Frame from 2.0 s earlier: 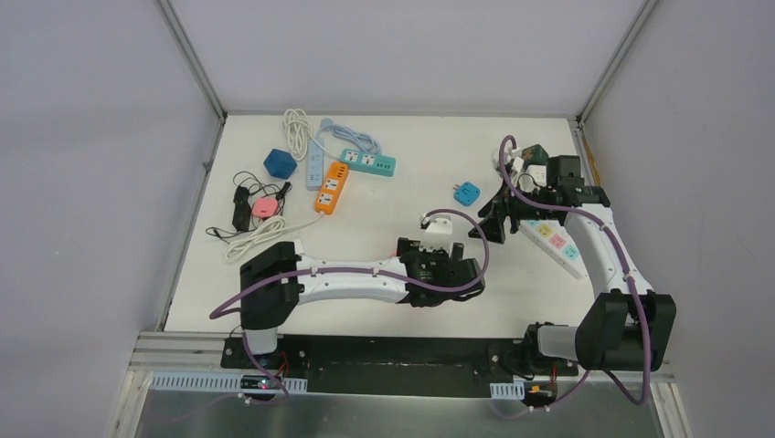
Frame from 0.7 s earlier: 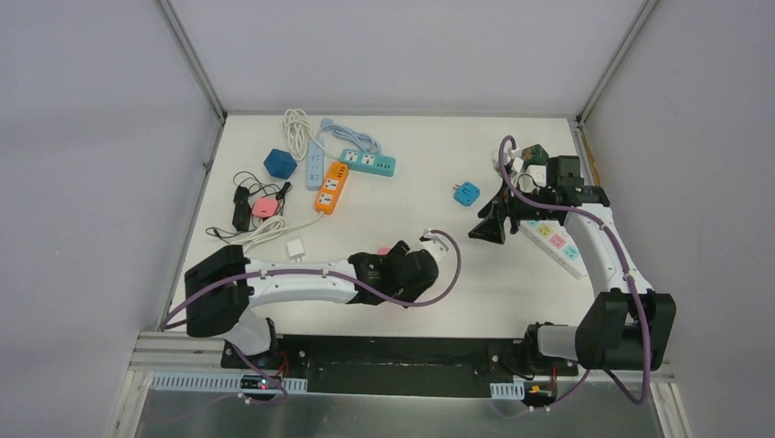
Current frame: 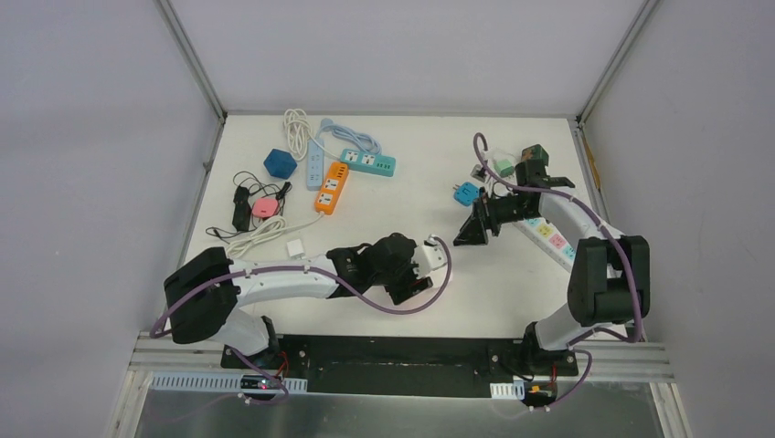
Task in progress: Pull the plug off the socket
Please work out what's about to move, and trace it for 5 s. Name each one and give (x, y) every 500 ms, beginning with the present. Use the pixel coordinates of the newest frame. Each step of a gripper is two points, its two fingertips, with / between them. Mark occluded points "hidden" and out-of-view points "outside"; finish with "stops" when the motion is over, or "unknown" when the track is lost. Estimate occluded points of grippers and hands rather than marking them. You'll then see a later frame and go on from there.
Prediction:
robot's right gripper: (454, 242)/(460, 231) (463, 279)/(461, 243) (453, 289)/(443, 253) (447, 281)/(440, 256) (445, 274)/(441, 252) (440, 270)/(438, 265) (433, 273)/(432, 268) (432, 269)/(431, 264) (434, 266)/(433, 262) (432, 271)/(432, 266) (432, 276)/(431, 271)

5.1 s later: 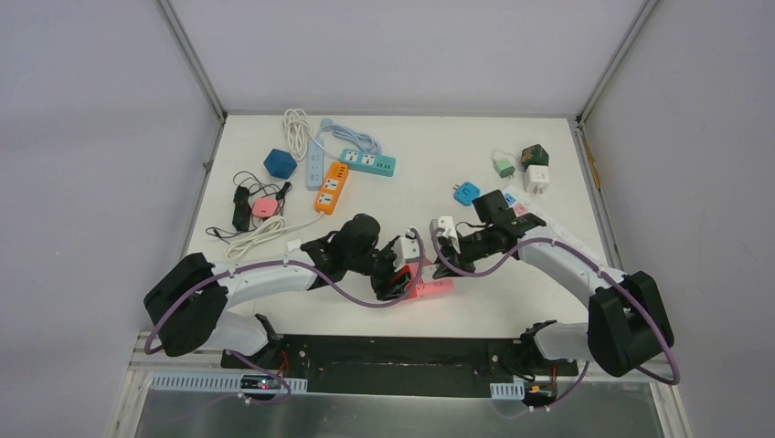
small white plug: (431, 270) (431, 272) (429, 277) (437, 263) (455, 237) (472, 214) (484, 198) (490, 190) (494, 182) (487, 180) (487, 180)
robot's right gripper: (432, 276)/(431, 271) (432, 277)/(431, 272) (433, 271)/(432, 266) (438, 262)/(438, 257) (454, 241)/(454, 237) (472, 209)/(475, 207) (482, 178)/(486, 178) (493, 171)/(498, 172) (494, 173)/(500, 174) (489, 170)/(519, 163) (473, 208)/(491, 181)

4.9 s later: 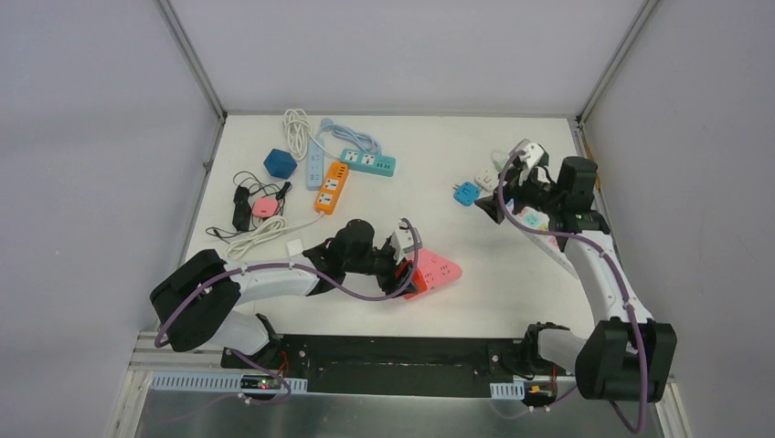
robot's right gripper: (476, 200)/(498, 175) (458, 258)/(463, 224) (455, 276)/(454, 241) (454, 279)/(453, 246) (449, 279)/(449, 247) (439, 256)/(449, 242) (429, 268)/(438, 265) (429, 266)/(433, 266) (428, 261)/(432, 263) stops

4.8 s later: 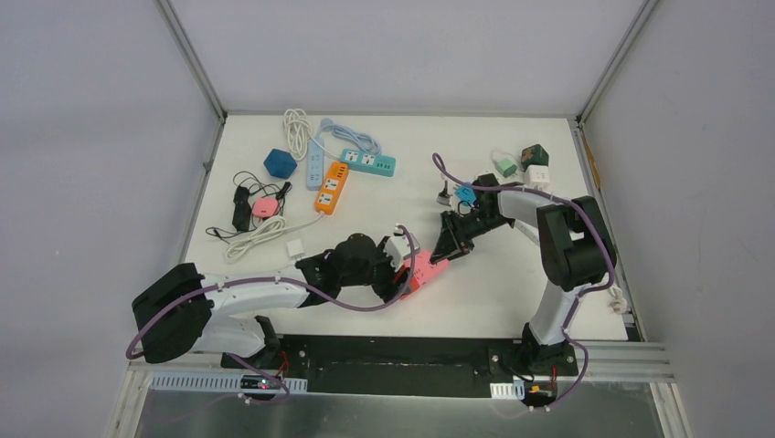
robot's left gripper: (406, 268)/(415, 287) (407, 267)/(417, 284) (405, 265)/(416, 282) (400, 259)/(412, 275) (400, 259)/(413, 275) (402, 259)/(415, 277) (402, 260)/(414, 278) (399, 258)/(412, 273) (398, 256)/(412, 271) (393, 253)/(409, 268) (402, 242)/(418, 258)

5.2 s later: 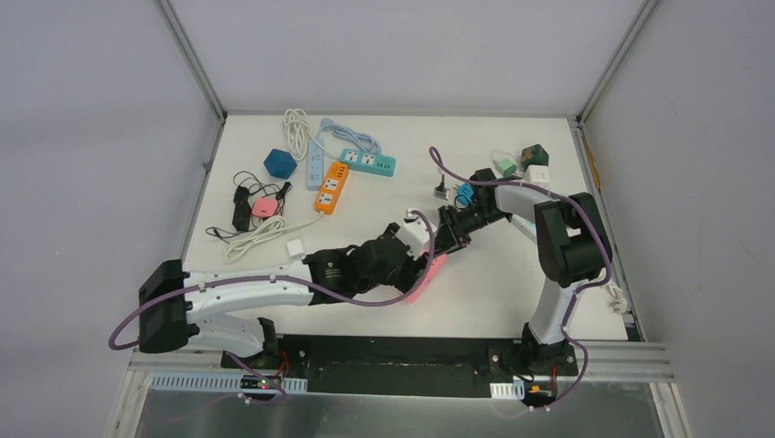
pink triangular socket: (419, 269) (439, 247) (468, 233) (478, 230) stops
red cube plug: hidden (392, 273) (392, 272) (392, 272) (394, 272) (404, 271) (404, 268) (413, 266) (430, 261) stops
robot's left gripper: (407, 247)/(423, 264) (390, 249)/(406, 264) (385, 256)/(401, 269) (385, 256)/(401, 269) (387, 256)/(403, 270) (397, 256)/(412, 267) (396, 260)/(412, 264) (405, 257)/(421, 259) (432, 255)/(446, 257) (434, 256)/(448, 257) (438, 252)/(451, 253)
robot's right gripper: (429, 256)/(432, 257) (448, 240)/(451, 241) (489, 224)/(492, 229) (492, 218)/(506, 232) (505, 210)/(525, 208) (475, 240)/(482, 211) (459, 258)/(467, 227) (453, 267)/(459, 234) (442, 272)/(447, 239) (435, 274)/(439, 240) (433, 268)/(436, 249)

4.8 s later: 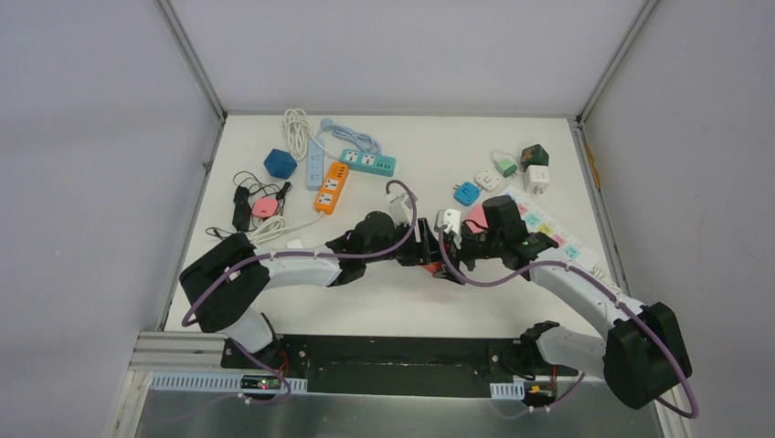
red cube plug: (436, 261) (435, 261) (434, 261) (435, 261) (439, 260) (443, 246) (443, 227) (442, 208) (444, 199) stops
robot's left gripper: (438, 253)/(451, 254) (435, 252)/(449, 253) (415, 246)/(431, 252) (390, 245)/(409, 254) (367, 245)/(390, 254) (358, 254)/(382, 261) (354, 255)/(379, 263) stops
robot's right gripper: (433, 274)/(437, 244) (432, 270)/(435, 247) (433, 273)/(435, 251) (438, 277)/(439, 255) (440, 274)/(442, 253) (445, 265)/(449, 245) (447, 250)/(454, 232) (445, 213)/(456, 198) (438, 207)/(452, 197) (438, 214)/(460, 200) (451, 202)/(475, 184)

